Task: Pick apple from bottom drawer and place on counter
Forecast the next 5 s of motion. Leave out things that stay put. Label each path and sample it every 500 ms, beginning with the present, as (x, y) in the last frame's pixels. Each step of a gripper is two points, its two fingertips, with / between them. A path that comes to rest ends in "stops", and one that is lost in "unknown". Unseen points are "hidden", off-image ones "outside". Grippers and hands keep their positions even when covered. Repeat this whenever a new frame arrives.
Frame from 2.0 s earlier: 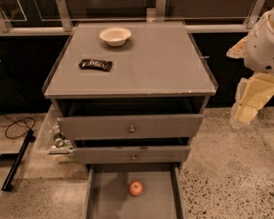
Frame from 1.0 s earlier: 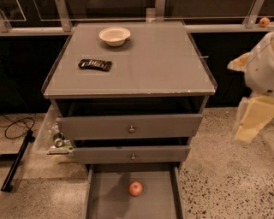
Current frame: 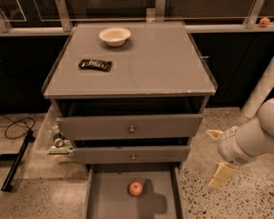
robot gripper: (206, 132)/(211, 187) (200, 139)/(203, 193) (196, 148)/(196, 199) (191, 156)/(188, 203) (183, 164)/(179, 207) (182, 164)/(177, 206) (179, 161)/(173, 203) (174, 163)/(168, 204) (169, 164)/(164, 206) (161, 170)/(155, 210) (157, 174)/(149, 212)

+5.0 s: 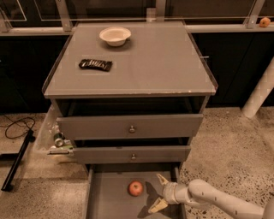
robot gripper: (157, 174)/(149, 212) (156, 174)/(148, 210) (153, 173)/(145, 208) (148, 172)/(142, 206) (144, 172)/(140, 205) (140, 172)/(136, 205) (138, 173)/(134, 207) (136, 176)/(133, 202) (134, 180)/(131, 197) (135, 180)/(132, 197) (139, 179)/(137, 197)

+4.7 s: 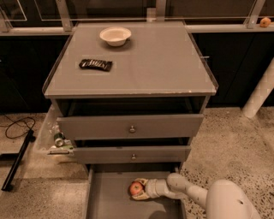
red apple: (137, 189) (143, 188) (150, 187) (164, 182) (172, 177) (173, 174) (176, 169) (182, 157) (190, 135) (195, 116) (191, 98)
robot gripper: (135, 180)/(132, 197) (142, 178)/(139, 197) (149, 176)/(145, 196) (162, 171)/(157, 193) (170, 164)/(166, 188) (171, 162)/(166, 186) (173, 156)/(169, 181) (178, 143)/(175, 169) (183, 121)/(184, 150) (187, 100)/(190, 132) (183, 82)/(187, 115)

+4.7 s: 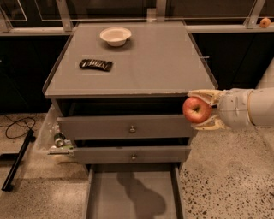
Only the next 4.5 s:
red apple: (197, 109) (188, 93) (180, 76) (173, 64) (170, 62) (167, 60) (159, 59) (153, 62) (151, 63) (150, 64)
robot gripper: (188, 94)/(192, 126) (180, 77)/(184, 110) (172, 60)/(177, 93) (167, 48)/(170, 80) (165, 47)/(165, 76) (164, 46)/(160, 72) (158, 47)/(151, 71) (151, 50)/(145, 73) (149, 51)/(143, 73) (149, 52)/(142, 74)

